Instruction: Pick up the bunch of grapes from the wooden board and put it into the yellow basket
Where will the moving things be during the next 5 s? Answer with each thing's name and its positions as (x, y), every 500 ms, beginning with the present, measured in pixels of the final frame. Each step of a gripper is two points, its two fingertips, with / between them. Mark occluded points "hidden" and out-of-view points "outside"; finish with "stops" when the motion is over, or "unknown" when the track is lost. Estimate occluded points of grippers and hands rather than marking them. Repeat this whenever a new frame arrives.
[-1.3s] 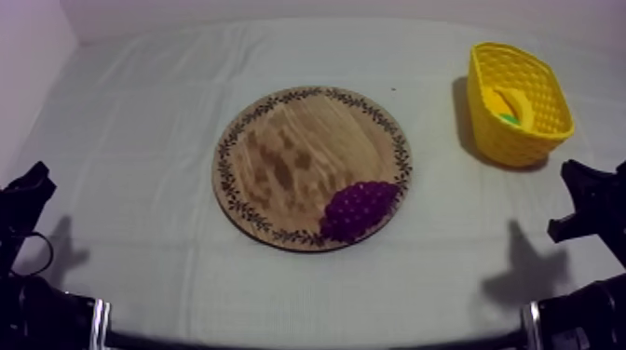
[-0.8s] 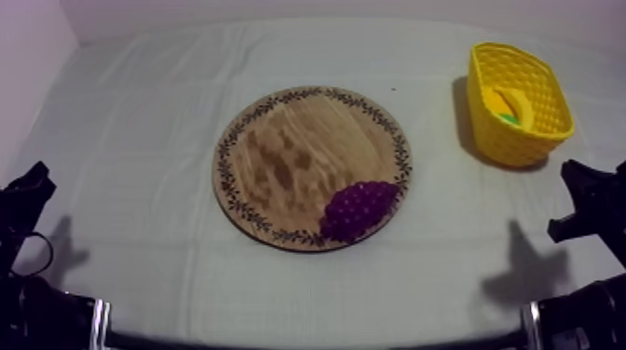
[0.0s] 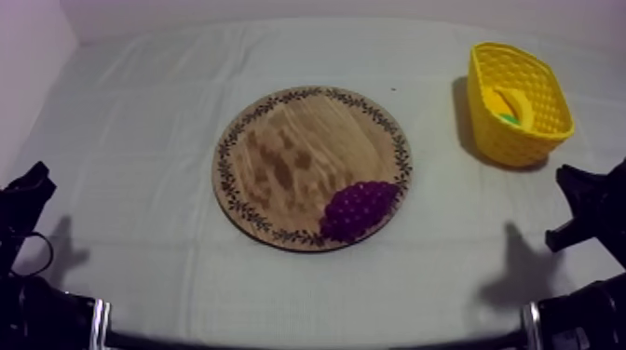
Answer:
robot's right gripper: (566, 177)/(566, 177) (579, 118)/(580, 118) (546, 42)/(546, 42) (489, 33)/(491, 29) (467, 117)/(461, 57) (435, 168)/(418, 101) (412, 189)/(395, 127) (395, 206)/(378, 148) (375, 214)/(360, 162) (371, 226)/(357, 177) (382, 212)/(373, 184)

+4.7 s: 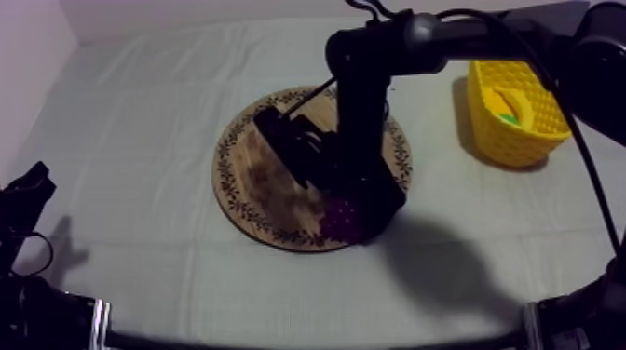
purple bunch of grapes: (359, 210) (367, 194) (406, 46) hidden (520, 4) (525, 38) (502, 103) stops
robot's right gripper: (372, 228)/(358, 181) (390, 196)/(383, 170) (421, 75)/(429, 53) outside (508, 11)/(529, 6) (519, 53)/(539, 46) (514, 63)/(547, 49) (528, 7)/outside (578, 6)/(579, 6) (570, 138)/(570, 138) (557, 177)/(558, 177)

